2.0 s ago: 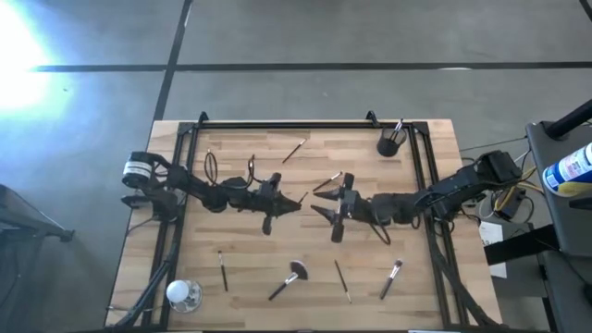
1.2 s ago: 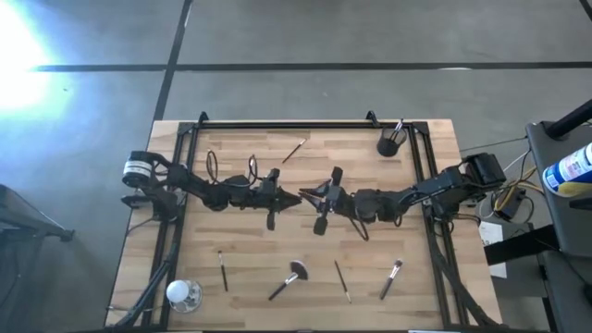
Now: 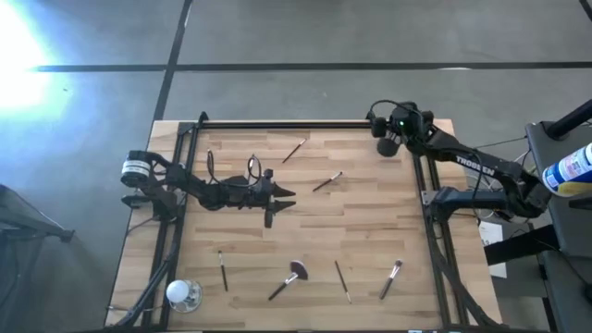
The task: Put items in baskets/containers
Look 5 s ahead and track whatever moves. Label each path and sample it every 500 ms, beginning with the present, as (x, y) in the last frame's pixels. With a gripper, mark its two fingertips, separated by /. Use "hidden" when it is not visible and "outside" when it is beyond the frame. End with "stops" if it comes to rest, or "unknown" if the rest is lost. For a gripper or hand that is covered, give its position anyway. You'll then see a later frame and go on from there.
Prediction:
thin makeup brush: (223, 271) (223, 271) (223, 271) (223, 271) (223, 271) (223, 271) (223, 271) (220, 264) (221, 257) (222, 253) (223, 252)
robot's left gripper: (295, 195)/(296, 202) (295, 196)/(295, 203) (293, 199)/(294, 206) (269, 227)/(269, 227) (230, 232)/(230, 232) (218, 246)/(224, 251) (218, 256)/(224, 260) (225, 249)/(225, 250) (231, 245)/(231, 245) (233, 236)/(237, 240) (233, 232)/(237, 236)
robot's right gripper: (393, 114)/(393, 114) (388, 126)/(389, 126) (387, 127)/(393, 126) (365, 154)/(366, 154) (356, 165)/(356, 165) stops

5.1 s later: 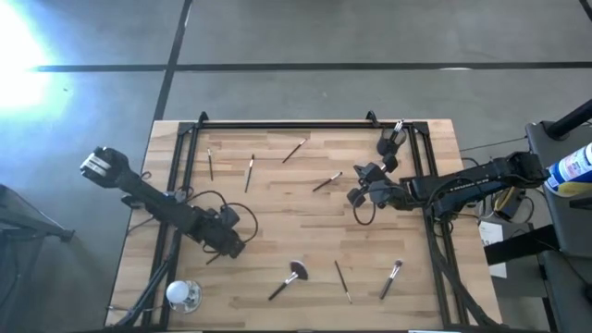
thin makeup brush: (223, 253) (224, 254) (223, 252) (253, 243) (273, 233) (284, 225) (294, 216) (298, 213) (330, 179) (391, 130) hidden
robot's left gripper: (235, 234)/(239, 238) (238, 238)/(242, 243) (238, 241)/(239, 243) (261, 232)/(261, 232) (283, 219)/(283, 219) (296, 208)/(296, 208) (299, 207)/(299, 207) (299, 207)/(299, 207) (283, 192)/(283, 196) stops
robot's right gripper: (354, 167)/(354, 167) (354, 167)/(354, 167) (354, 167)/(354, 167) (352, 171)/(353, 171) (321, 201)/(321, 201) (302, 215)/(303, 206) (296, 219)/(297, 210) (294, 215)/(294, 214) (329, 175)/(329, 174) (389, 121)/(390, 121) (389, 127)/(389, 127)

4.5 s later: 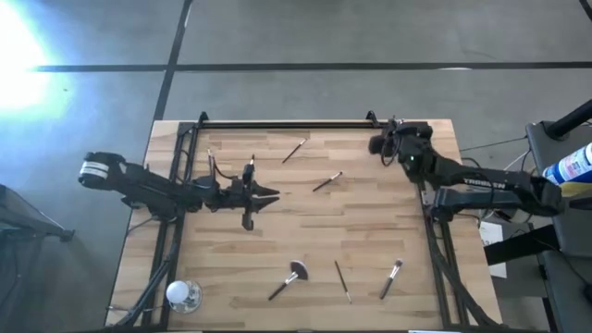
thick black and silver makeup brush: (391, 279) (391, 279) (391, 279) (391, 279) (391, 279) hidden hidden hidden hidden hidden (348, 260)
robot's left gripper: (279, 192)/(279, 196) (279, 192)/(280, 197) (280, 193)/(280, 197) (280, 194)/(280, 198) (280, 197)/(280, 201) (280, 197)/(280, 201) (280, 199)/(280, 203) (280, 200)/(280, 204) stops
robot's right gripper: (389, 121)/(390, 121) (389, 127)/(389, 127) (387, 129)/(393, 128) (384, 142)/(385, 142) (370, 181)/(370, 181) (378, 242)/(379, 242) (390, 277)/(397, 275) (391, 275)/(401, 274) (384, 269)/(390, 267) (377, 259)/(379, 258) (356, 258)/(356, 257)

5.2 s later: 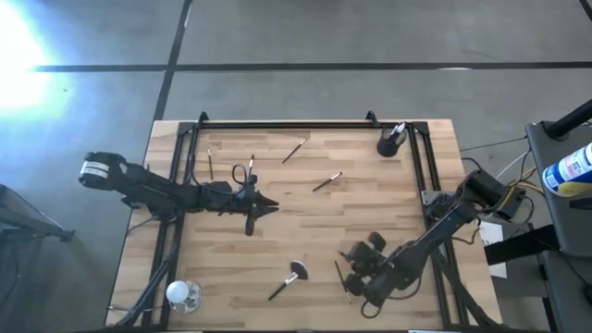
thick black and silver makeup brush: (348, 260) (330, 217) (359, 171) (391, 123) hidden hidden hidden (398, 138) stops
robot's left gripper: (279, 204)/(279, 208) (273, 206)/(273, 208) (273, 206)/(273, 207) (273, 206)/(273, 207) (273, 206)/(273, 207) (273, 206)/(273, 207) (273, 208)/(273, 209) (273, 191)/(273, 192) (249, 157)/(250, 158) stops
robot's right gripper: (345, 258)/(346, 257) (327, 216)/(328, 215) (359, 130)/(360, 130) (390, 112)/(391, 112) (391, 119)/(392, 120) (388, 120)/(392, 121) (375, 125)/(375, 125) (336, 166)/(336, 166) (320, 176)/(320, 176) (314, 180)/(314, 180) (315, 180)/(315, 180)

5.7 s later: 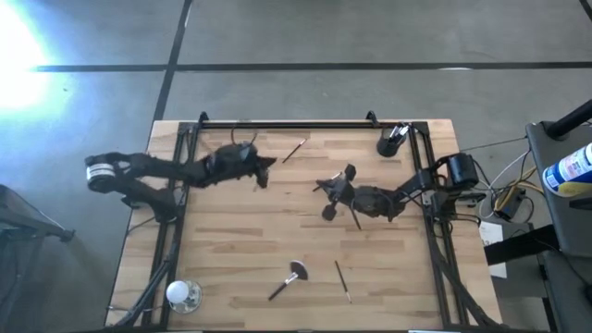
dark-tipped thin makeup brush: (263, 174) (279, 188) (290, 196) (303, 187) (335, 165) (367, 142) (387, 129) hidden hidden hidden (394, 132)
robot's left gripper: (275, 160)/(275, 160) (290, 185)/(290, 185) (296, 188)/(296, 188) (297, 188)/(297, 188) (287, 179)/(287, 179) (277, 184)/(277, 184) (277, 185)/(277, 185) (277, 186)/(277, 186) (277, 186)/(277, 186) (277, 186)/(277, 186) (241, 169)/(241, 169)
robot's right gripper: (315, 183)/(315, 183) (296, 197)/(297, 194) (288, 199)/(290, 190) (289, 193)/(289, 192) (294, 191)/(294, 191) (347, 143)/(348, 142) (396, 113)/(396, 113) (388, 123)/(389, 123) (388, 126)/(391, 126) (379, 126)/(384, 125) (367, 141)/(367, 141)

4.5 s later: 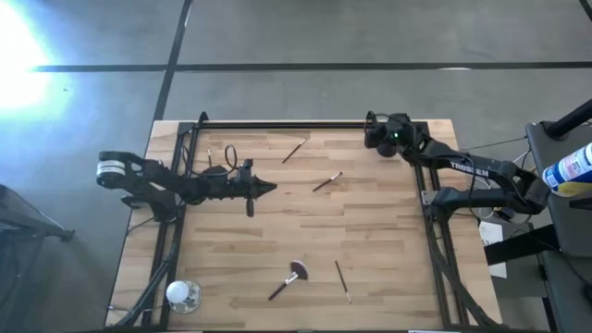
light-tipped thin makeup brush: (210, 165) (210, 165) (210, 165) (210, 164) (211, 164) (219, 173) (223, 177) (235, 187) (252, 202) (265, 210) (276, 212)
robot's left gripper: (277, 186)/(277, 186) (241, 169)/(241, 169) (222, 151)/(222, 151) (210, 158)/(215, 159) (210, 163)/(214, 165) (218, 171)/(221, 172) (221, 178)/(223, 180) (231, 189)/(231, 189) (257, 204)/(257, 204) (270, 214)/(270, 214) (285, 211)/(285, 211)
robot's right gripper: (379, 126)/(384, 125) (367, 141)/(367, 141) (367, 141)/(367, 141) (366, 142)/(366, 141) (366, 143)/(366, 143) (366, 143)/(366, 143) (364, 144)/(364, 144) (345, 162)/(345, 162) (322, 187)/(323, 186) (302, 206)/(304, 199) (305, 209)/(307, 200)

